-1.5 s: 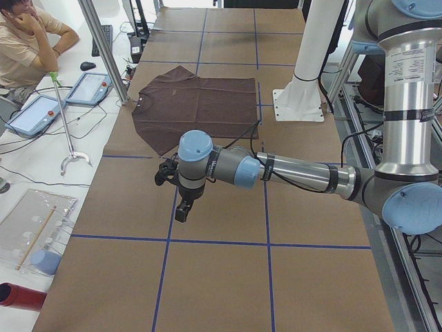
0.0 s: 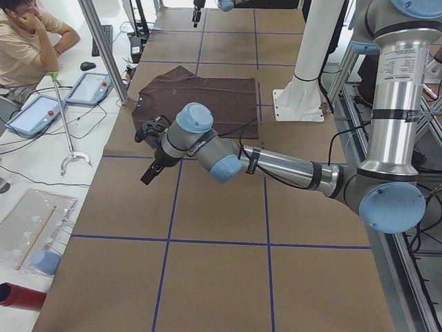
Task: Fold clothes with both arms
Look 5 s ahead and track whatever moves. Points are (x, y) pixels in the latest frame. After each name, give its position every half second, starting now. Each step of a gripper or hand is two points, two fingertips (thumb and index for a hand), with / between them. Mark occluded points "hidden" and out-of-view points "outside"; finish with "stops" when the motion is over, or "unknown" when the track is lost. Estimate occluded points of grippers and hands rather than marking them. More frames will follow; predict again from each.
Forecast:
hand on the left: (26, 21)/(14, 14) (32, 16)/(30, 6) (34, 16)/(35, 5) (33, 16)/(34, 5) (33, 15)/(33, 4) (32, 15)/(33, 5) (32, 16)/(34, 5) (32, 16)/(34, 6) (32, 16)/(33, 6) (32, 16)/(32, 6) (30, 17)/(28, 7)
robot's right gripper: (196, 28)/(194, 23) (182, 38)/(182, 33) (177, 50)/(178, 46) (179, 63)/(180, 58) (179, 66)/(180, 62) (179, 68)/(180, 64) (179, 69)/(180, 65) (180, 69)/(181, 65) (179, 69)/(180, 66) (177, 68)/(177, 68) (175, 68)/(176, 68)

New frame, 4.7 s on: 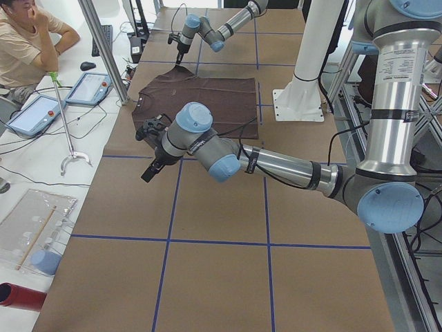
hand on the left: (32, 16)/(32, 6) (29, 17)/(26, 8) (27, 18)/(21, 10) (24, 19)/(15, 12) (22, 19)/(10, 12) (26, 19)/(16, 11) (28, 19)/(20, 10) (28, 20)/(20, 11) (27, 20)/(19, 12) (27, 21)/(18, 13) (26, 22)/(16, 15)
robot's left gripper: (146, 179)/(162, 162) (146, 179)/(162, 162) (146, 179)/(162, 162) (146, 178)/(162, 162) (148, 161)/(165, 147) (157, 145)/(164, 131) (157, 148)/(160, 138) (159, 152)/(161, 143) (161, 155)/(162, 147) stops
robot's right gripper: (177, 68)/(177, 68) (174, 69)/(174, 69) (173, 80)/(173, 80) (173, 84)/(175, 80) (169, 61)/(171, 54) (175, 36)/(174, 30) (177, 32)/(176, 26) stops

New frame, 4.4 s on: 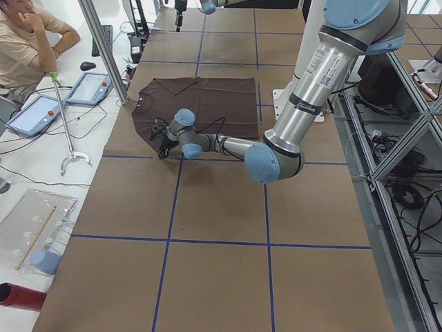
hand on the left: (27, 21)/(19, 13) (26, 22)/(17, 14) (25, 22)/(15, 16) (24, 22)/(13, 16) (24, 20)/(12, 13) (29, 21)/(21, 13) (35, 22)/(31, 13) (39, 23)/(39, 14) stops
robot's left gripper: (160, 157)/(162, 149) (160, 155)/(161, 149) (160, 147)/(160, 147) (161, 128)/(161, 128) (169, 119)/(169, 118) (171, 118)/(172, 112) (187, 116)/(190, 103) (221, 122)/(223, 108) (252, 134)/(251, 120) (262, 138)/(260, 127) (261, 138)/(259, 128)
robot's right gripper: (178, 32)/(177, 26) (179, 32)/(178, 26) (179, 33)/(178, 27) (179, 33)/(178, 27) (179, 33)/(178, 27) (179, 33)/(179, 27) (197, 51)/(198, 45) (232, 66)/(233, 61) (248, 70)/(249, 65) stops

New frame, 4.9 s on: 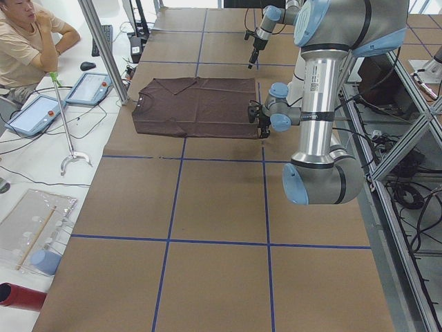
robot's left gripper: (261, 138)/(259, 128) (259, 139)/(258, 129) (257, 139)/(257, 129) (256, 139)/(255, 130) (256, 139)/(255, 131) (255, 134)/(255, 132) (254, 132)/(254, 132) stops
robot's right gripper: (249, 69)/(250, 64) (249, 69)/(250, 63) (249, 68)/(250, 63) (249, 68)/(250, 63) (249, 68)/(250, 63) (249, 68)/(250, 63) (250, 70)/(252, 65) (252, 77)/(254, 73) (252, 80)/(254, 76) (252, 81)/(254, 77) (252, 79)/(252, 79)

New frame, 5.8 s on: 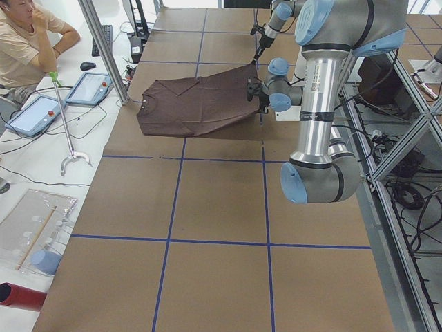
hand on the left: (35, 20)/(32, 10) (35, 21)/(32, 12) (35, 21)/(32, 13) (31, 22)/(26, 14) (27, 22)/(19, 14) (26, 22)/(16, 15) (24, 23)/(13, 15) (23, 23)/(11, 15) stops
robot's left gripper: (260, 112)/(260, 112) (272, 90)/(272, 90) (235, 93)/(235, 93) (201, 104)/(201, 104) (184, 121)/(184, 121) (179, 132)/(179, 132) (178, 132)/(178, 131) (189, 134)/(193, 122) (215, 138)/(217, 125) (223, 139)/(224, 129) (224, 136)/(225, 134)
robot's right gripper: (253, 64)/(253, 64) (261, 43)/(261, 43) (242, 46)/(242, 46) (211, 51)/(211, 51) (190, 67)/(191, 67) (186, 75)/(186, 75) (185, 77)/(187, 75) (183, 74)/(188, 68) stops

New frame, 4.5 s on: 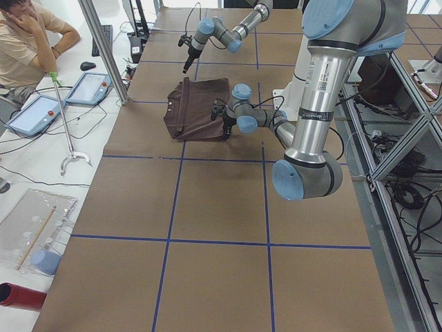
dark brown T-shirt: (198, 110) (197, 112) (196, 114) (190, 119) (182, 124) (177, 125) stops
robot's left gripper: (223, 139)/(224, 129) (225, 136)/(225, 135) (221, 138)/(221, 137) (187, 150)/(187, 149) (150, 149)/(150, 149) (136, 145)/(137, 144) (133, 147)/(139, 138) (133, 148)/(142, 136) stops
robot's right gripper: (185, 73)/(189, 66) (185, 73)/(189, 66) (185, 73)/(189, 66) (185, 73)/(190, 66) (185, 73)/(190, 66) (185, 73)/(190, 66) (181, 83)/(187, 76) (183, 94)/(188, 88) (187, 99)/(192, 93) (189, 99)/(191, 96) (190, 97)/(190, 97)

